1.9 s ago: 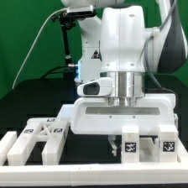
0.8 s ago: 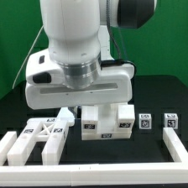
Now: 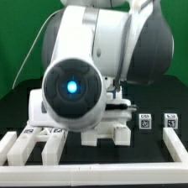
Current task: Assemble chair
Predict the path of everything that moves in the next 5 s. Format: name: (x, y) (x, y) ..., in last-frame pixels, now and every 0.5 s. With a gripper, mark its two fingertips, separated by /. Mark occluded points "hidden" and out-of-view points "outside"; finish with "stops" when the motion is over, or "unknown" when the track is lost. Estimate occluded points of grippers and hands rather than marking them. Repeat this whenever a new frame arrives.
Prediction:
white chair seat: (105, 119) (105, 121) (105, 123) stops
gripper: (82, 118)/(83, 117) (82, 118)/(84, 118) (85, 119)/(86, 119) (84, 121)/(86, 121) (84, 121)/(85, 121) (72, 121)/(96, 123) (69, 122)/(96, 123) (68, 121)/(95, 123) (59, 114)/(90, 115) (43, 114)/(73, 113) (37, 118)/(68, 118)

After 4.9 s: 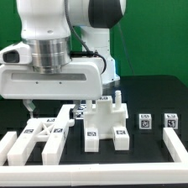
white chair backrest: (41, 138) (41, 138) (41, 138) (41, 138) (41, 138) (41, 138) (40, 129) (39, 105) (54, 94) (73, 87) (92, 79)
gripper: (38, 117)/(69, 117) (33, 124)/(63, 123) (36, 134)/(65, 133) (42, 140)/(71, 139) (44, 145)/(69, 144) (50, 144)/(63, 144) (48, 142)/(61, 142) (46, 112)/(59, 112) (73, 87)/(86, 86) (81, 84)/(94, 83) (106, 82)/(119, 82)

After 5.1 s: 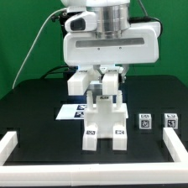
white chair seat: (105, 123) (105, 123) (104, 123) (100, 124) (95, 126) (93, 127) stops
white chair backrest: (96, 78) (102, 80) (104, 85) (100, 91) (94, 96) (93, 103) stops
gripper: (105, 82)/(118, 82) (115, 84)/(128, 84) (112, 90)/(124, 90) (110, 96)/(122, 95) (103, 99)/(116, 98) (96, 99)/(123, 98) (95, 99)/(124, 98) (101, 94)/(129, 93) (126, 81)/(155, 80) (133, 84)/(161, 84) (149, 94)/(176, 94)

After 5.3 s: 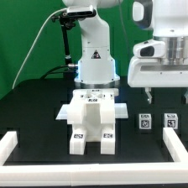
white cube nut: (171, 121) (171, 121) (173, 121) (166, 109) (153, 90) (140, 70) (132, 69) (121, 71) (114, 77) (110, 85) (109, 88)
gripper: (157, 104)/(183, 104) (161, 115)/(186, 115) (163, 120)/(186, 120) (169, 120)/(180, 120) (164, 104)/(175, 104) (135, 69)/(147, 69) (134, 71)/(147, 70) (111, 70)/(123, 69) (108, 75)/(120, 74) (103, 85)/(115, 84) (101, 87)/(113, 86)

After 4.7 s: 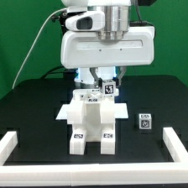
white cube nut: (109, 88) (109, 88) (111, 88) (109, 88) (110, 87) (108, 87) (109, 89) (110, 91) (110, 91) stops
gripper: (101, 86)/(113, 85) (101, 87)/(113, 86) (103, 86)/(116, 86) (102, 87)/(114, 86) (103, 86)/(115, 85) (100, 86)/(112, 86) (101, 88)/(113, 87) (103, 89)/(115, 89) (102, 90)/(116, 89) (95, 90)/(123, 89) (95, 90)/(123, 89)

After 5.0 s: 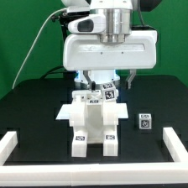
white chair seat: (95, 128) (95, 128) (95, 128) (95, 128) (95, 129) (95, 129) (97, 129) (97, 129) (98, 129) (99, 130) (100, 130)
white chair backrest: (94, 105) (94, 105) (94, 105) (94, 105) (94, 106) (95, 106) (96, 106) (96, 106) (97, 106) (98, 106) (99, 106)
white cube nut: (109, 92) (109, 92) (109, 92) (110, 91) (108, 92) (108, 93) (109, 93) (110, 92) (111, 92) (113, 92) (115, 92)
gripper: (95, 90)/(123, 89) (95, 89)/(123, 88) (94, 92)/(122, 90) (102, 91)/(114, 91) (102, 91)/(114, 91) (103, 91)/(114, 92) (107, 91)/(114, 93) (104, 90)/(118, 93) (99, 91)/(127, 91) (101, 94)/(129, 91) (108, 94)/(121, 93)

